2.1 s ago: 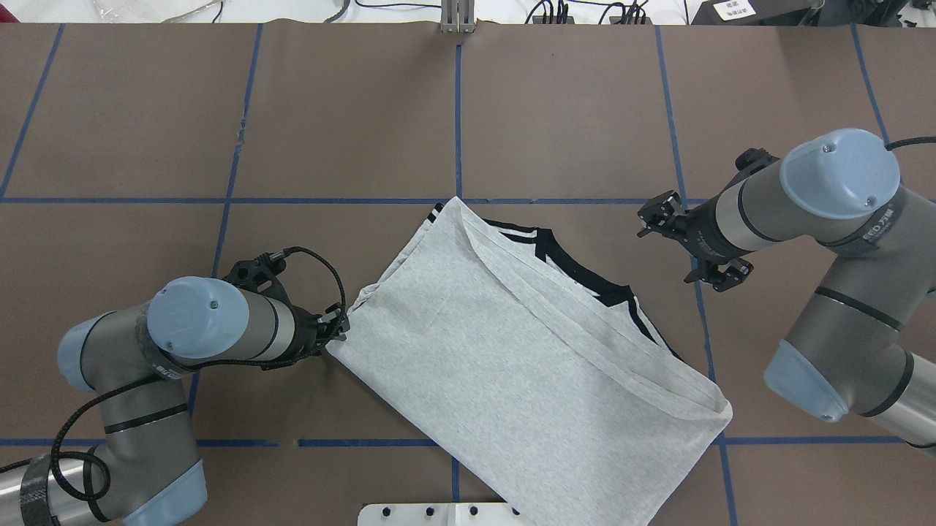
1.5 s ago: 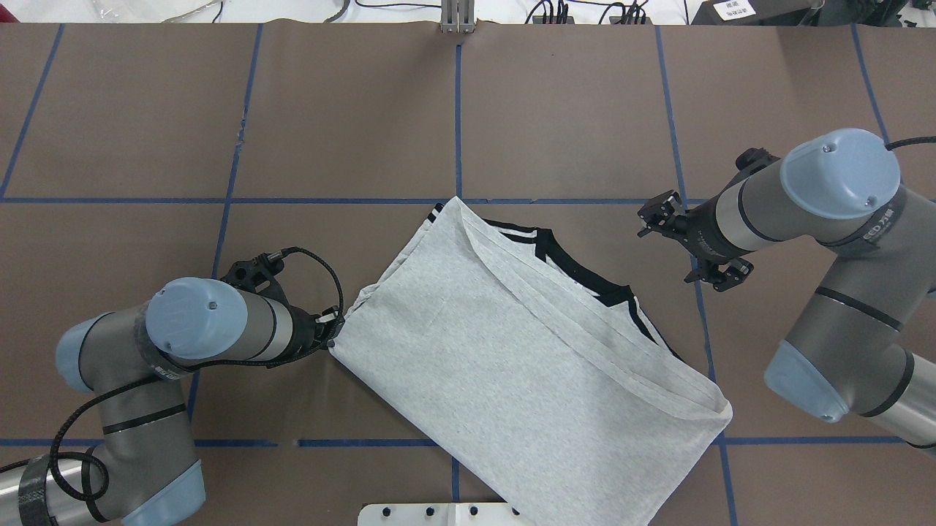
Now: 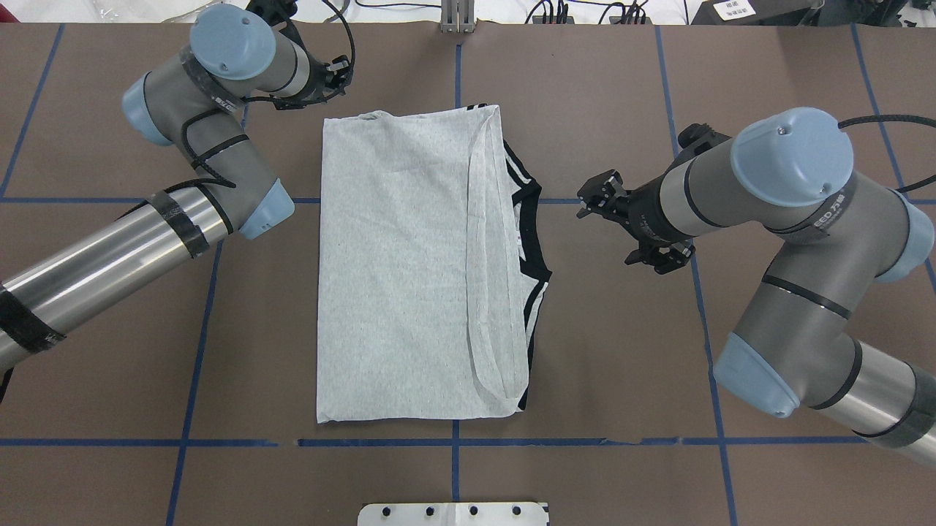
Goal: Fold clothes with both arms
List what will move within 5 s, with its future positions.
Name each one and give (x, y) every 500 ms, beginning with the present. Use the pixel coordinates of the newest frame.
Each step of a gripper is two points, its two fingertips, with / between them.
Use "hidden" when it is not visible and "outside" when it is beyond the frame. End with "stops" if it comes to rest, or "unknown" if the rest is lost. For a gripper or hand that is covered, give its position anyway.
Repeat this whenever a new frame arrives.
robot's left gripper: (330, 95)/(344, 89) (314, 121)/(339, 109) (298, 134)/(323, 122) (286, 144)/(311, 132) (276, 153)/(301, 141) (276, 153)/(302, 140) (276, 151)/(302, 138) (273, 152)/(299, 139) (272, 152)/(298, 138) (261, 158)/(288, 145) (260, 158)/(286, 145)
robot's right gripper: (575, 220)/(620, 261) (522, 266)/(575, 296) (485, 310)/(544, 312) (459, 328)/(514, 313) (469, 353)/(520, 331) (483, 366)/(532, 342) (543, 368)/(592, 341) (581, 370)/(631, 342) (537, 346)/(589, 320) (488, 307)/(538, 285) (502, 275)/(550, 254)

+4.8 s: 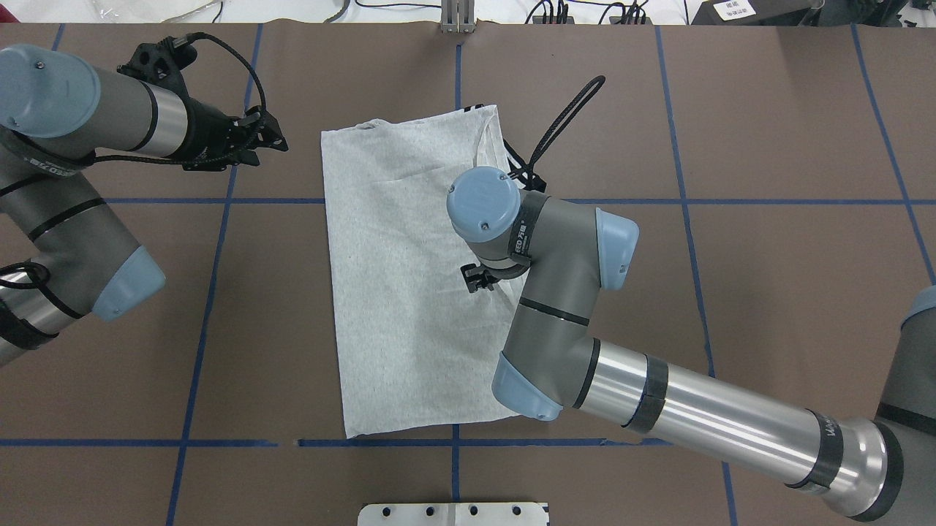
robot's right gripper: (492, 287)/(541, 266) (535, 251)/(583, 230) (537, 239)/(588, 226) (507, 260)/(563, 268) (489, 301)/(538, 332) (494, 335)/(540, 370) (505, 363)/(553, 397) (509, 375)/(556, 408) (511, 380)/(554, 410) (527, 393)/(533, 398) (522, 397)/(525, 399)

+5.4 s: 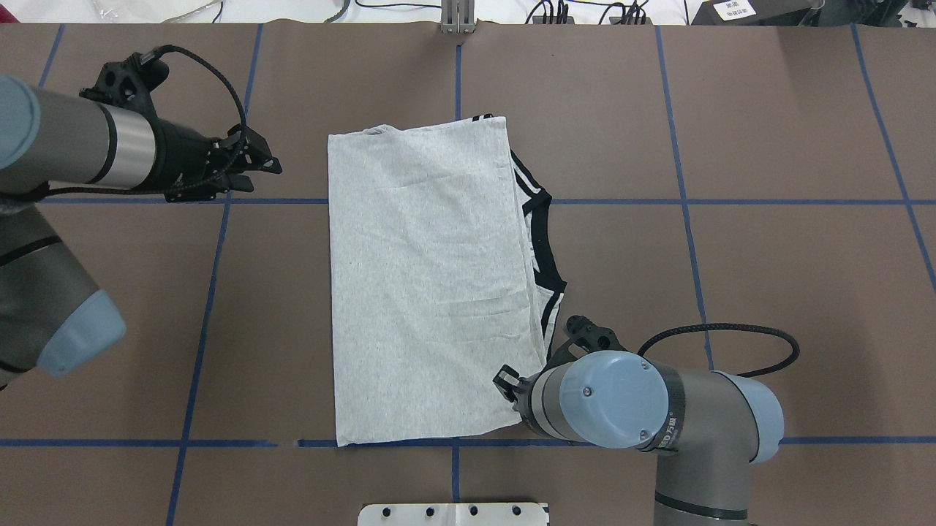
grey T-shirt with black trim: (437, 283) (439, 303) (440, 311) (440, 311) (440, 311) (440, 311) (440, 311) (444, 315) (453, 324) (453, 323) (452, 277)
robot's left gripper: (263, 212)/(289, 192) (295, 314)/(320, 288) (308, 433)/(335, 406) (315, 462)/(341, 437) (316, 465)/(341, 441) (318, 473)/(343, 450) (324, 478)/(343, 461) (335, 469)/(335, 468) (343, 473)/(343, 473) (344, 443)/(344, 443) (344, 328)/(345, 327)
robot's right gripper: (518, 413)/(521, 416) (512, 436)/(515, 439) (512, 447)/(515, 450) (512, 447)/(516, 450) (512, 447)/(515, 449) (512, 447)/(515, 449) (512, 446)/(515, 449) (513, 445)/(516, 447) (545, 455)/(548, 457) (539, 414)/(542, 417) (518, 282)/(520, 285)

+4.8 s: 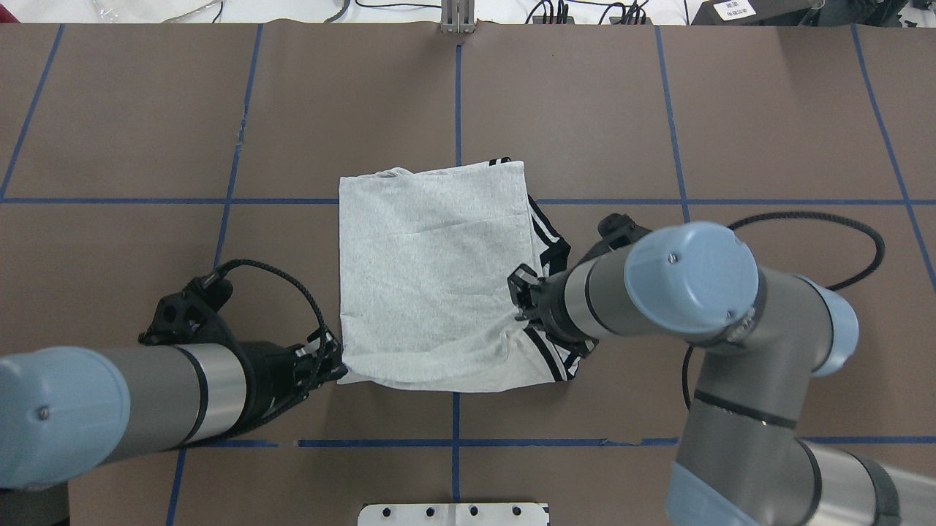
grey T-shirt with black trim: (452, 281) (452, 269) (450, 255) (447, 245) stops
robot's left gripper: (342, 371)/(342, 371) (345, 264)/(345, 263) (344, 208)/(344, 208) (337, 176)/(338, 176) (283, 124)/(309, 112) (190, 104)/(239, 101) (26, 69)/(79, 89) outside outside outside outside
robot's right gripper: (523, 326)/(526, 329) (507, 233)/(510, 236) (503, 194)/(506, 197) (493, 165)/(508, 179) (559, 91)/(603, 116) (666, 86)/(716, 96) (841, 74)/(898, 68) outside outside stops

